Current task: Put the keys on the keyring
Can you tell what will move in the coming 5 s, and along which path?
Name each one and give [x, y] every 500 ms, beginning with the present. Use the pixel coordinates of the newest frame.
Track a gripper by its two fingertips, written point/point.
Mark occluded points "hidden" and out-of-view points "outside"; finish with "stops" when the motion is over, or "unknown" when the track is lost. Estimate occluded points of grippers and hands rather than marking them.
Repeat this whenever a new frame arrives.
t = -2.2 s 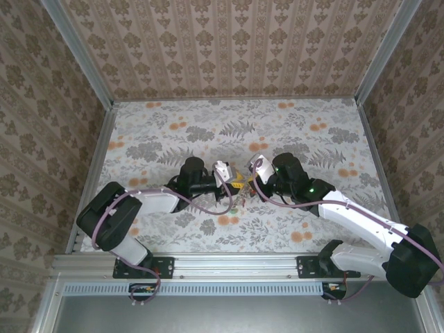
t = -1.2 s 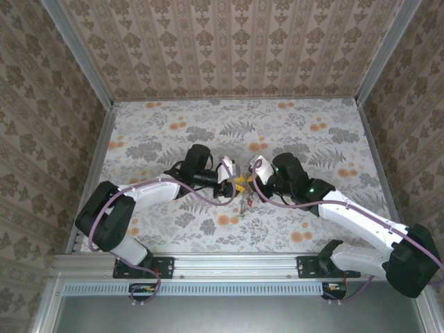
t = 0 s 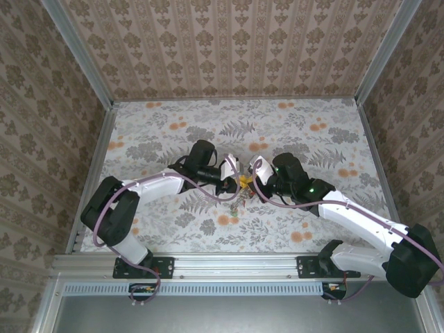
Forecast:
key with green tag: [234, 213] [234, 214] [238, 216] [239, 216] [237, 214] [233, 211] [230, 208] [237, 212] [242, 215] stops

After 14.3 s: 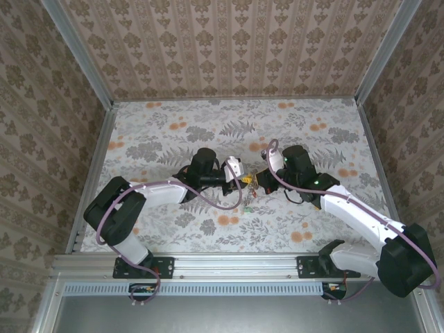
large metal keyring plate: [250, 190] [246, 189] [246, 190] [249, 191] [251, 192] [248, 190] [250, 192] [254, 192] [258, 194] stops
key with green tag: [247, 210] [236, 209] [237, 210] [244, 212] [248, 214] [236, 211] [242, 213] [251, 213] stops
key with red tag: [254, 196] [248, 199] [250, 201] [253, 201] [257, 198] [251, 197] [254, 200] [263, 204] [262, 214] stops
second key with red tag: [258, 185] [257, 188] [256, 189] [258, 188] [260, 186] [258, 186] [259, 187] [267, 194] [277, 198] [274, 198] [273, 197]
robot's left gripper: [251, 177]/[251, 180] [251, 175]/[252, 181] [252, 177]/[252, 184] [252, 182]/[252, 182] [252, 180]/[252, 180] [251, 180]/[251, 180] [252, 180]/[252, 182] [240, 165]/[242, 174] [232, 154]/[236, 162] [252, 173]/[253, 181] [262, 185]/[261, 194]
robot's right gripper: [256, 176]/[256, 176] [254, 178]/[254, 177] [253, 179]/[254, 179] [255, 179]/[255, 179] [258, 178]/[258, 178] [256, 177]/[256, 177] [254, 178]/[254, 178] [261, 176]/[262, 176] [274, 187]/[274, 187] [271, 188]/[272, 188] [270, 188]/[270, 187]

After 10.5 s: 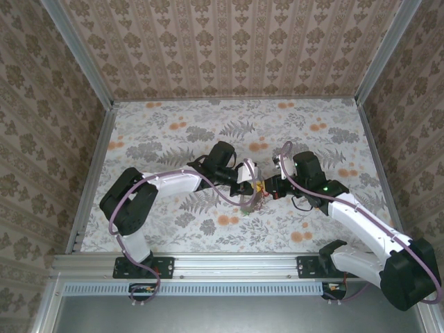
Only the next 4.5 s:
key with red tag: [261, 206] [261, 205] [261, 205] [260, 203] [260, 202] [259, 204] [257, 211] [257, 223] stops
second key with red tag: [266, 192] [266, 193] [267, 190] [264, 189] [264, 189] [265, 190] [267, 192] [273, 207] stops
robot's left gripper: [260, 186]/[260, 190] [261, 188]/[261, 188] [260, 186]/[260, 186] [259, 185]/[259, 185] [258, 183]/[258, 183] [258, 185]/[258, 185] [260, 187]/[260, 187] [265, 199]/[264, 204] [240, 174]/[243, 181] [237, 184]/[241, 187]
robot's right gripper: [263, 183]/[263, 183] [263, 183]/[263, 183] [267, 183]/[267, 183] [266, 184]/[266, 184] [265, 181]/[265, 181] [262, 180]/[262, 180] [268, 182]/[273, 183] [276, 181]/[284, 183] [263, 187]/[272, 189] [258, 189]/[266, 191]

